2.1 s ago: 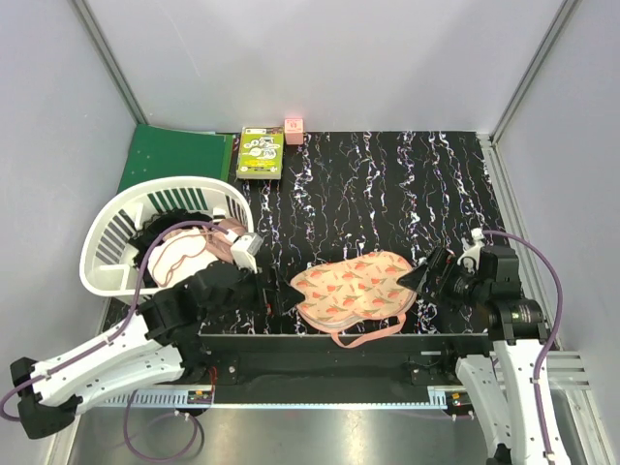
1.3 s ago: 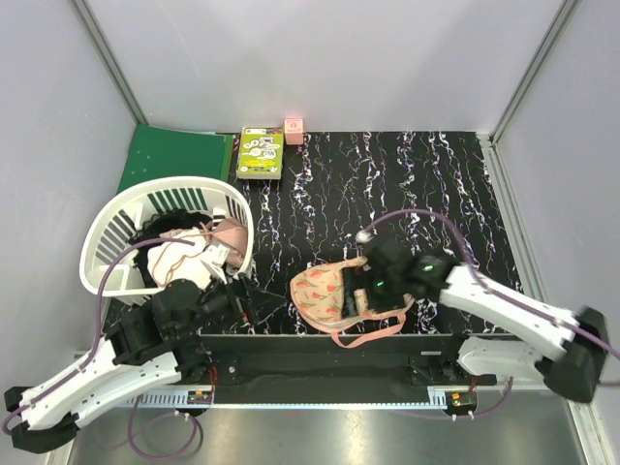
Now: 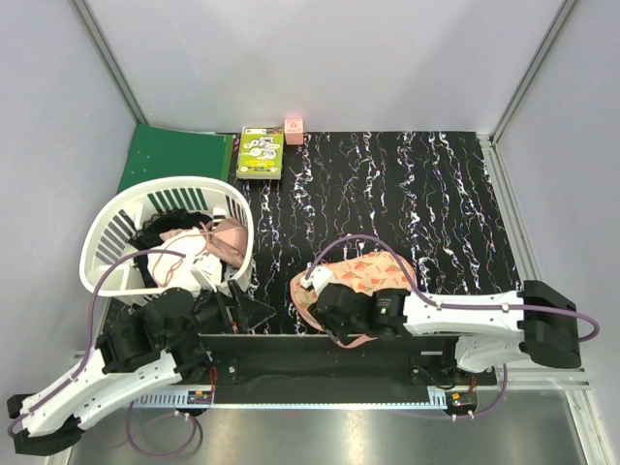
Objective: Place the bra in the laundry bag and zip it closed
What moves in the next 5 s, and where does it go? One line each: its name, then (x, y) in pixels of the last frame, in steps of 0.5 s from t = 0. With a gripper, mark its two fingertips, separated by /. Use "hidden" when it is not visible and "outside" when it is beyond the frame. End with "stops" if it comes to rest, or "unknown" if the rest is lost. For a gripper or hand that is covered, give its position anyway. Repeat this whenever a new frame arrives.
peach floral laundry bag: (354, 292) (353, 292) (352, 294) (357, 273) (366, 256) (377, 252) (391, 252) (392, 252) (378, 257) (368, 262) (368, 262)
robot's left gripper: (254, 307)/(275, 309) (259, 304)/(282, 309) (263, 297)/(288, 303) (280, 284)/(307, 291) (287, 272)/(315, 277) (324, 265)/(349, 268) (338, 262)/(360, 263) (248, 222)/(274, 215) (194, 241)/(219, 223) (202, 257)/(218, 242) (206, 250)/(218, 237)
robot's right gripper: (324, 327)/(334, 315) (321, 325)/(328, 316) (322, 298)/(322, 298) (350, 223)/(350, 223) (385, 193)/(385, 193) (417, 203)/(437, 209) (416, 200)/(444, 206) (364, 272)/(387, 276) (318, 279)/(338, 286) (329, 258)/(353, 261) (334, 266)/(359, 268)

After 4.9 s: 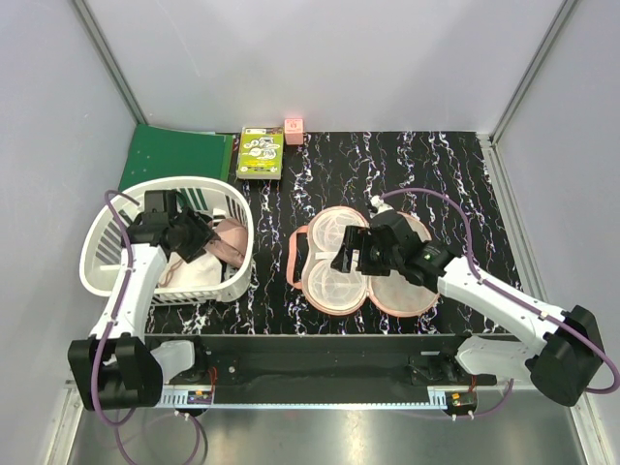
pink satin bra: (224, 242) (224, 242) (217, 237) (212, 228) (224, 208) (297, 200) (361, 196) (362, 232) (353, 280) (346, 321) (344, 318)
robot's left gripper: (205, 250)/(217, 237) (209, 246)/(214, 240) (197, 226)/(197, 226) (182, 194)/(182, 194) (201, 158)/(201, 158) (294, 141)/(294, 141) (377, 148)/(377, 148) (384, 170)/(384, 170) (357, 301)/(357, 301) (331, 303)/(347, 332) (306, 283)/(324, 288)
robot's right gripper: (333, 264)/(358, 267) (334, 267)/(360, 269) (334, 268)/(360, 269) (296, 237)/(321, 229) (256, 224)/(277, 211) (330, 194)/(360, 192) (402, 236)/(429, 252) (413, 228)/(439, 247) (404, 254)/(430, 273) (383, 283)/(405, 301) (359, 291)/(378, 301)

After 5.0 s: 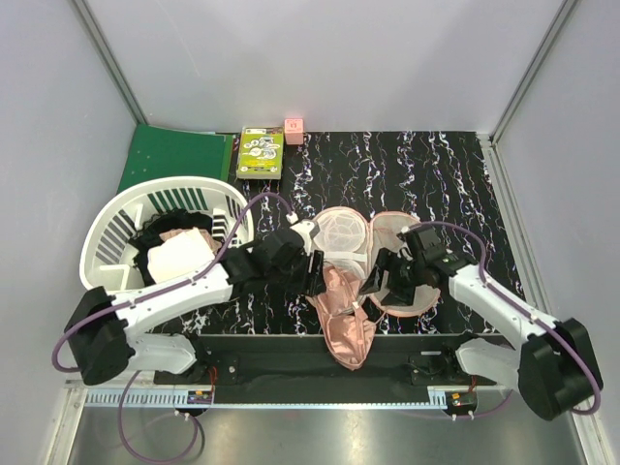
pink satin bra: (344, 318) (344, 317) (343, 307) (327, 272) (329, 262) (331, 259) (334, 256) stops
robot's left gripper: (307, 282)/(325, 288) (310, 283)/(322, 284) (320, 281)/(320, 281) (325, 226)/(325, 226) (308, 235)/(333, 236) (294, 263)/(316, 264) (317, 270)/(317, 270) (322, 272)/(322, 272) (323, 271)/(323, 271) (318, 275)/(318, 275) (306, 279)/(317, 277)
robot's right gripper: (360, 292)/(380, 302) (344, 284)/(358, 290) (348, 280)/(348, 280) (349, 250)/(349, 250) (360, 241)/(360, 241) (354, 232)/(360, 234) (361, 252)/(382, 258) (374, 283)/(390, 290) (380, 277)/(380, 277) (389, 253)/(389, 253) (403, 253)/(403, 253)

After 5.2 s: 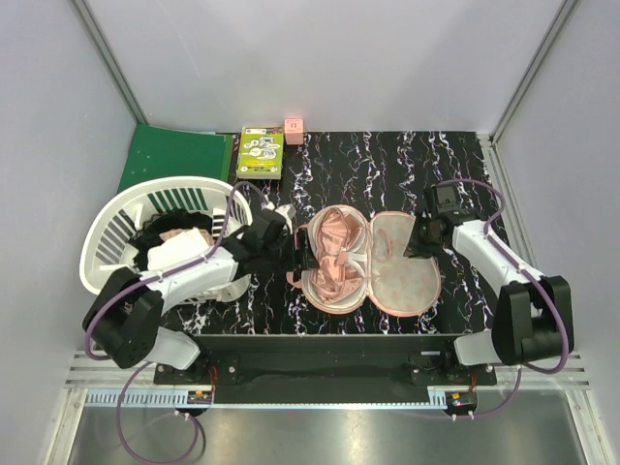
robot's left gripper: (297, 267)/(318, 265) (302, 229)/(322, 227) (308, 228)/(324, 227) (312, 230)/(321, 229) (315, 237)/(316, 237) (313, 239)/(317, 239) (310, 238)/(319, 237) (322, 254)/(326, 254) (322, 263)/(326, 263) (316, 260)/(331, 261) (331, 271)/(344, 274)
robot's right gripper: (406, 254)/(408, 255) (402, 248)/(424, 255) (390, 244)/(418, 249) (347, 241)/(362, 241) (355, 243)/(368, 244) (360, 247)/(370, 248) (353, 245)/(370, 248) (355, 242)/(360, 243) (354, 241)/(365, 242) (359, 248)/(387, 254) (432, 259)/(453, 283)

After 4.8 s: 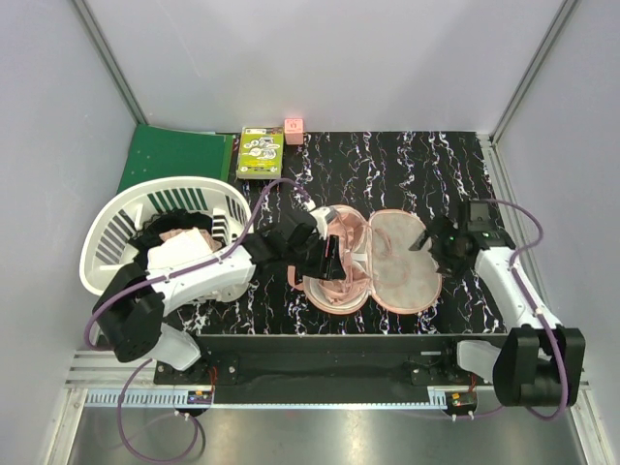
peach floral laundry bag: (369, 261) (369, 261) (368, 259) (363, 257) (356, 255) (348, 255) (342, 255) (336, 255) (328, 260) (323, 260) (310, 264)
robot's left gripper: (331, 272)/(344, 275) (329, 267)/(341, 270) (329, 265)/(341, 268) (361, 246)/(380, 245) (382, 245)/(404, 230) (381, 249)/(403, 233) (377, 248)/(379, 248) (351, 251)/(352, 251) (313, 262)/(317, 262) (286, 260)/(307, 264) (275, 276)/(291, 279)
robot's right gripper: (412, 248)/(437, 268) (430, 278)/(442, 295) (434, 283)/(436, 285) (426, 260)/(426, 260) (403, 256)/(403, 256) (385, 259)/(385, 259) (369, 263)/(374, 264) (369, 261)/(380, 265) (355, 272)/(372, 280) (344, 271)/(363, 279) (337, 269)/(355, 278)

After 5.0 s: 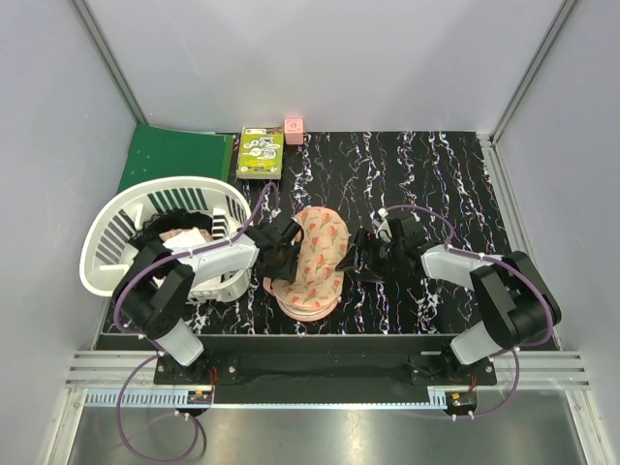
peach floral laundry bag: (310, 264) (310, 264) (325, 260) (362, 252) (371, 256) (371, 256) (371, 256) (372, 254) (373, 248) (377, 245) (384, 243)
robot's left gripper: (275, 276)/(291, 279) (278, 276)/(290, 277) (280, 268)/(302, 272) (302, 255)/(333, 262) (309, 280)/(339, 280) (310, 288)/(334, 282) (324, 285)/(330, 282) (323, 275)/(323, 275) (318, 256)/(325, 256) (312, 279)/(323, 283) (331, 291)/(344, 296)
robot's right gripper: (337, 269)/(355, 278) (322, 272)/(337, 282) (331, 279)/(332, 280) (362, 260)/(368, 268) (365, 274)/(380, 290) (364, 280)/(379, 296) (359, 279)/(374, 294) (352, 274)/(367, 290) (352, 273)/(357, 279) (354, 271)/(357, 276) (358, 266)/(359, 272)

